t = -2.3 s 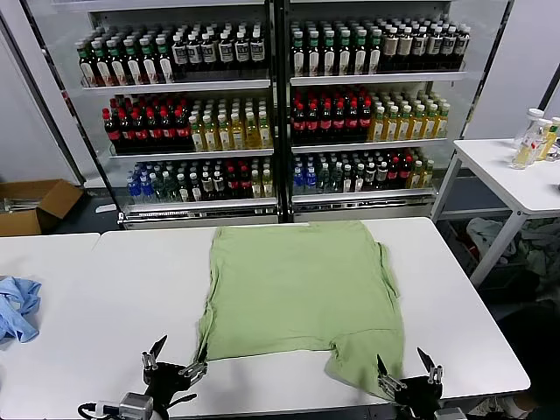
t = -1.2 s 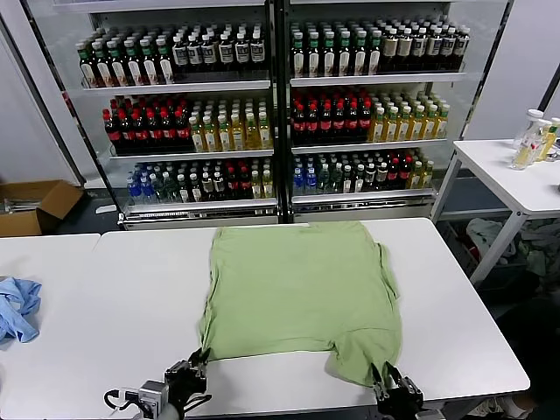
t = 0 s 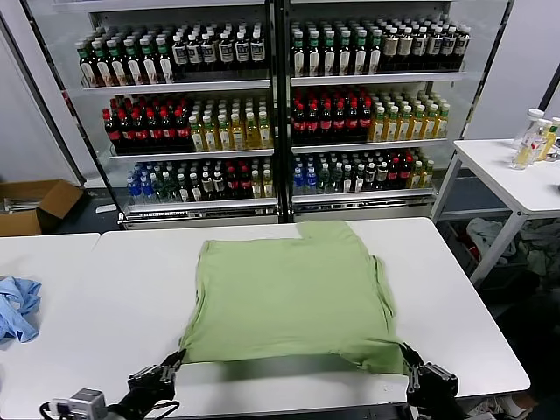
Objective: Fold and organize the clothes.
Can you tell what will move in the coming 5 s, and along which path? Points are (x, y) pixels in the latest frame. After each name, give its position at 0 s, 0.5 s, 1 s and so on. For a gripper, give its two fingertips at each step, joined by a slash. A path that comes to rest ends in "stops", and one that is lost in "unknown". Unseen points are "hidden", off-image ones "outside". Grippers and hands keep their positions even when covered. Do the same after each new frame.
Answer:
light green shirt: (294, 301) (291, 295) (288, 289) (287, 285) (287, 285) (287, 285) (287, 285) (288, 289) (291, 308) (293, 325) (292, 324)
robot's left gripper: (181, 351)/(183, 351) (170, 332)/(172, 332) (174, 314)/(176, 315) (183, 303)/(185, 303) (180, 307)/(198, 309) (167, 321)/(199, 322) (178, 325)/(194, 325) (192, 331)/(194, 331) (190, 349)/(192, 349) (172, 356)/(182, 356) (153, 314)/(184, 313)
robot's right gripper: (407, 337)/(404, 338) (401, 300)/(398, 301) (385, 275)/(383, 276) (374, 273)/(368, 275) (387, 280)/(363, 289) (395, 307)/(363, 315) (381, 317)/(367, 320) (379, 328)/(375, 329) (388, 358)/(385, 359) (405, 334)/(385, 342) (408, 284)/(375, 292)

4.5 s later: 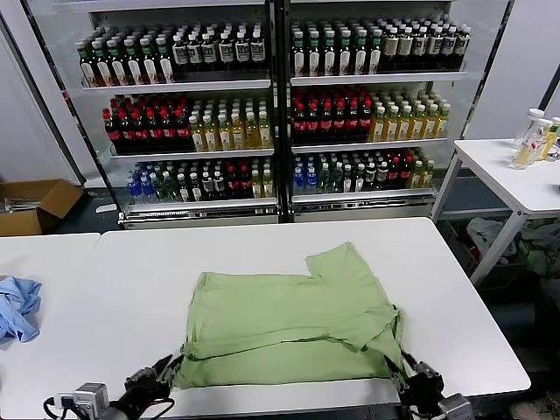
light green shirt: (293, 325) (292, 324) (293, 325) (294, 325) (294, 325) (295, 325) (294, 323) (295, 324) (297, 339) (295, 346) (295, 346)
robot's left gripper: (172, 356)/(182, 356) (153, 314)/(184, 313) (174, 287)/(205, 286) (190, 277)/(219, 276) (200, 281)/(219, 281) (215, 285)/(218, 285) (212, 275)/(213, 275) (202, 281)/(204, 280) (201, 312)/(203, 312) (197, 330)/(205, 329) (173, 335)/(203, 333)
robot's right gripper: (405, 334)/(385, 342) (408, 284)/(375, 292) (381, 259)/(352, 264) (366, 252)/(338, 257) (356, 260)/(341, 262) (348, 263)/(346, 263) (355, 252)/(353, 252) (371, 263)/(369, 263) (385, 298)/(383, 298) (388, 316)/(378, 318) (398, 317)/(366, 321)

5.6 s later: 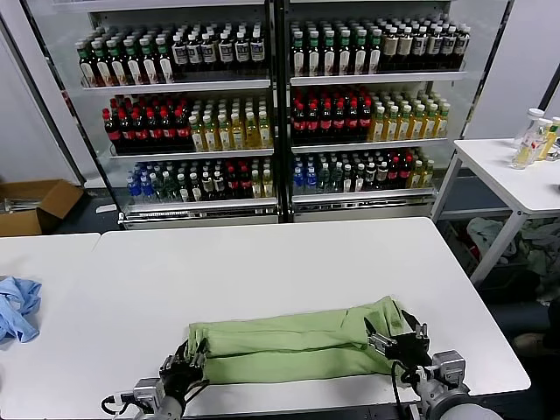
light green shirt: (296, 346) (269, 341) (242, 336) (215, 331) (236, 335) (239, 338) (239, 339) (240, 339) (217, 329) (187, 316) (156, 304)
robot's left gripper: (189, 345)/(205, 343) (195, 340)/(197, 340) (112, 308)/(114, 307) (148, 284)/(150, 283) (233, 303)/(234, 302) (256, 310)/(271, 308) (205, 307)/(234, 305) (179, 320)/(209, 317) (188, 328)/(206, 324) (204, 321)/(206, 320) (142, 286)/(143, 285)
robot's right gripper: (401, 311)/(365, 318) (400, 304)/(364, 310) (398, 295)/(363, 301) (398, 293)/(363, 299) (399, 290)/(364, 296) (397, 290)/(362, 295) (397, 290)/(363, 295) (400, 289)/(365, 294) (401, 288)/(366, 293) (402, 286)/(367, 292) (399, 282)/(364, 287)

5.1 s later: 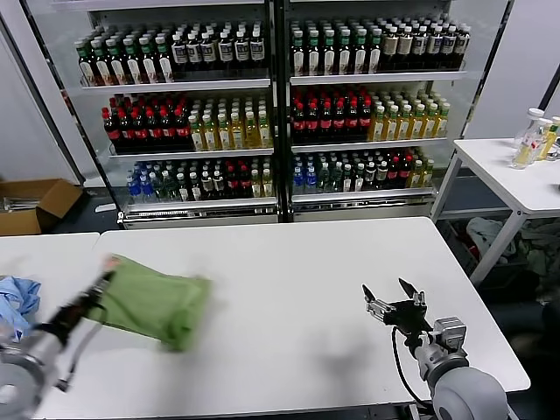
light green shirt: (150, 301) (132, 304) (130, 307) (182, 308) (204, 311) (208, 313) (208, 313) (218, 306) (267, 289) (293, 281) (296, 281)
robot's left gripper: (113, 275)/(115, 274) (79, 270)/(82, 269) (166, 298)/(169, 299) (231, 306)/(235, 308) (231, 293)/(255, 298) (156, 283)/(191, 280) (136, 286)/(171, 280) (134, 283)/(168, 277) (143, 283)/(177, 278) (151, 285)/(186, 282) (155, 292)/(192, 290)
robot's right gripper: (398, 282)/(364, 287) (396, 281)/(361, 286) (397, 280)/(362, 284) (394, 280)/(359, 284) (367, 281)/(333, 286) (296, 297)/(265, 300) (257, 310)/(230, 314) (256, 301)/(248, 304) (304, 279)/(301, 280) (345, 255)/(332, 263) (382, 263)/(350, 274)

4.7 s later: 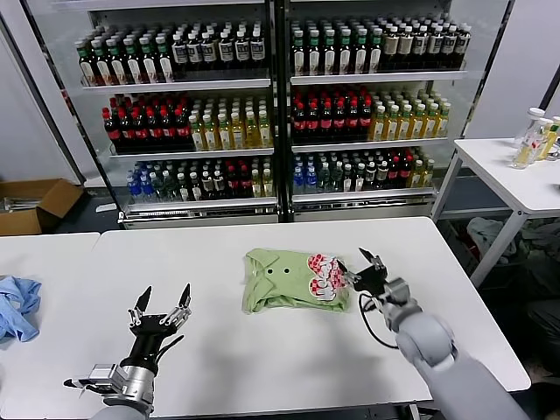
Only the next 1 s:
robot's left gripper: (152, 287)/(188, 284) (161, 294)/(199, 295) (162, 297)/(202, 301)
robot's right gripper: (358, 250)/(338, 260) (397, 278)/(363, 287) (414, 298)/(377, 305)

